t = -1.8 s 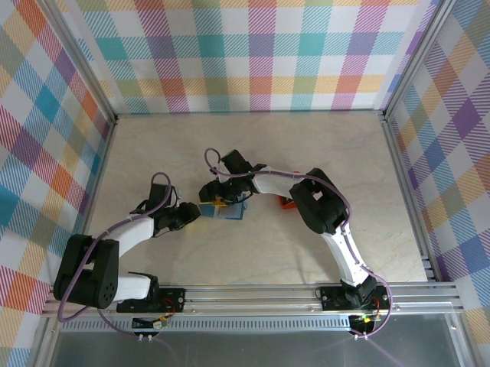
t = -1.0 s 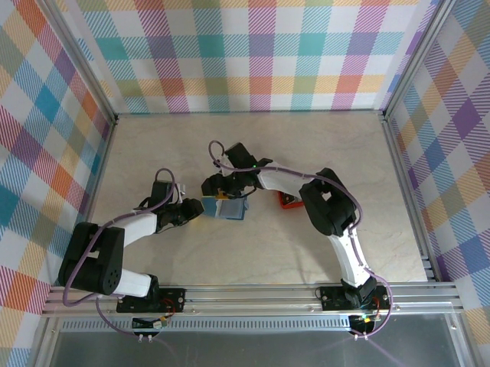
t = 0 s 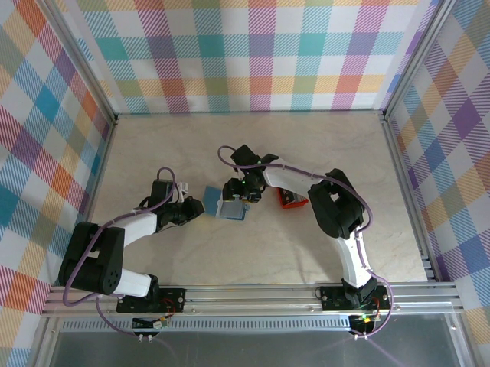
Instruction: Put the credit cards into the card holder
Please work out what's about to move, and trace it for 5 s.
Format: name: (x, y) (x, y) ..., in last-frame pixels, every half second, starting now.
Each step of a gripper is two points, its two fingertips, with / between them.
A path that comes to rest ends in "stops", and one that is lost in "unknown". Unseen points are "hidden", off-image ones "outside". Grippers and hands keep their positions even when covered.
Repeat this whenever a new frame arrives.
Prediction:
robot's left gripper: (201, 210)/(203, 209) (202, 210)/(203, 210) (204, 212)/(204, 212) (204, 212)/(204, 212) (204, 212)/(204, 212) (201, 215)/(205, 213) (197, 216)/(201, 214) (189, 220)/(195, 216) (189, 223)/(195, 220) (190, 220)/(195, 217) (195, 187)/(202, 183)
robot's right gripper: (228, 201)/(243, 201) (229, 202)/(244, 202) (225, 200)/(240, 201) (220, 200)/(234, 201) (214, 199)/(228, 200) (207, 198)/(220, 199) (201, 198)/(215, 199) (197, 204)/(210, 206) (195, 202)/(208, 205) (198, 186)/(212, 188) (277, 167)/(293, 169)

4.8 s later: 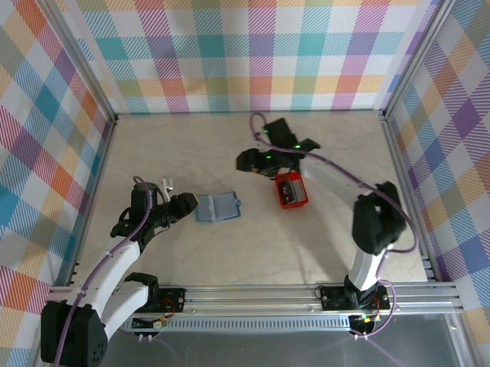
black VIP card: (287, 192) (287, 192) (287, 192) (287, 192) (287, 192) (289, 191) (291, 190) (291, 186) (282, 167) (274, 148) (268, 137)
robot's left gripper: (190, 203)/(196, 199) (213, 182)/(222, 177) (221, 188)/(234, 181) (219, 192)/(235, 183) (218, 190)/(235, 183) (217, 188)/(235, 182) (216, 194)/(233, 187) (216, 193)/(233, 186) (220, 185)/(234, 178) (230, 154)/(237, 146) (247, 146)/(248, 141)
robot's right gripper: (239, 168)/(253, 170) (287, 182)/(305, 179) (286, 190)/(305, 183) (286, 191)/(305, 182) (291, 187)/(304, 180) (295, 184)/(300, 181) (296, 182)/(298, 182) (293, 177)/(293, 177) (295, 164)/(295, 164) (291, 134)/(291, 134) (279, 131)/(279, 131)

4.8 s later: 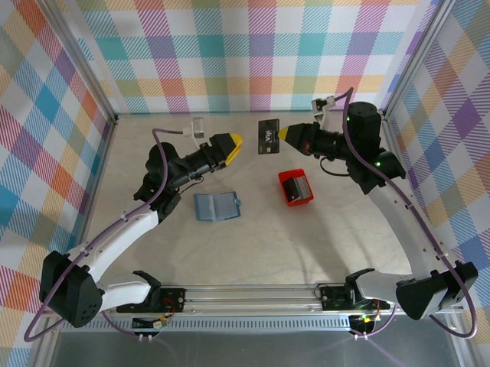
black VIP card: (269, 136) (267, 137) (265, 139) (263, 141) (259, 152) (246, 184) (242, 186) (240, 187) (230, 196) (223, 198) (221, 201)
robot's left gripper: (240, 145)/(242, 139) (252, 145)/(254, 141) (256, 144)/(256, 144) (256, 145)/(256, 145) (227, 157)/(232, 149) (197, 199)/(207, 190) (196, 204)/(206, 195) (194, 207)/(206, 199) (198, 209)/(203, 206) (200, 206)/(201, 205) (198, 209)/(198, 209)
robot's right gripper: (281, 133)/(281, 133) (277, 132)/(277, 132) (273, 134)/(275, 136) (271, 145)/(272, 146) (270, 152)/(270, 152) (253, 188)/(253, 188) (249, 189)/(249, 189) (246, 191)/(246, 191) (236, 202)/(236, 202) (227, 200)/(227, 200) (226, 203)/(226, 203)

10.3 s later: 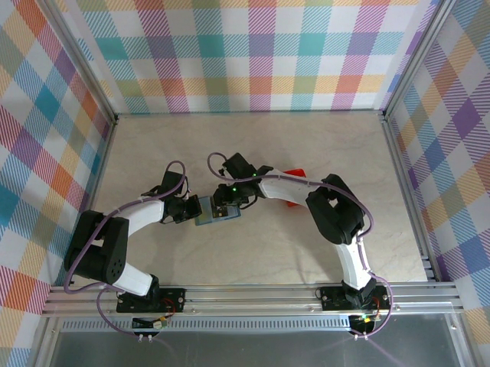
black VIP card: (219, 206) (220, 206) (218, 206) (215, 207) (217, 207) (217, 207) (217, 207) (214, 208) (209, 211) (212, 213) (213, 213)
robot's right gripper: (217, 204)/(223, 203) (219, 206)/(223, 206) (218, 206)/(222, 206) (214, 208)/(218, 207) (213, 201)/(223, 200) (212, 201)/(223, 199) (211, 202)/(222, 201) (208, 203)/(220, 202) (204, 204)/(215, 204) (207, 204)/(218, 205) (235, 194)/(248, 194)

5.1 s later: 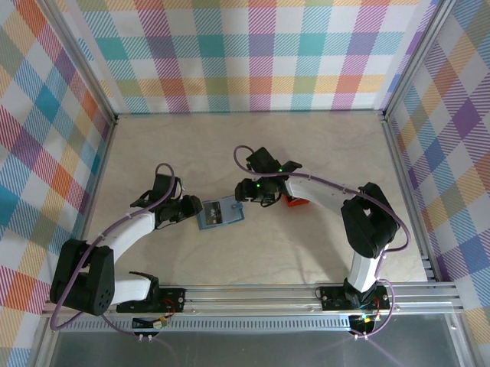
blue card holder: (220, 213) (221, 212) (224, 211) (233, 209) stops
black VIP card: (213, 213) (213, 213) (217, 212) (226, 208) stops
robot's left gripper: (191, 209)/(199, 207) (191, 216)/(202, 209) (201, 209)/(210, 204) (207, 201)/(215, 196) (203, 205)/(211, 201) (206, 207)/(211, 205) (207, 207)/(212, 205) (209, 206)/(212, 205) (208, 208)/(210, 207) stops
robot's right gripper: (240, 198)/(253, 198) (243, 199)/(256, 199) (243, 199)/(256, 199) (244, 196)/(258, 196) (234, 197)/(247, 197) (229, 202)/(241, 204) (221, 200)/(236, 203) (220, 205)/(235, 208) stops

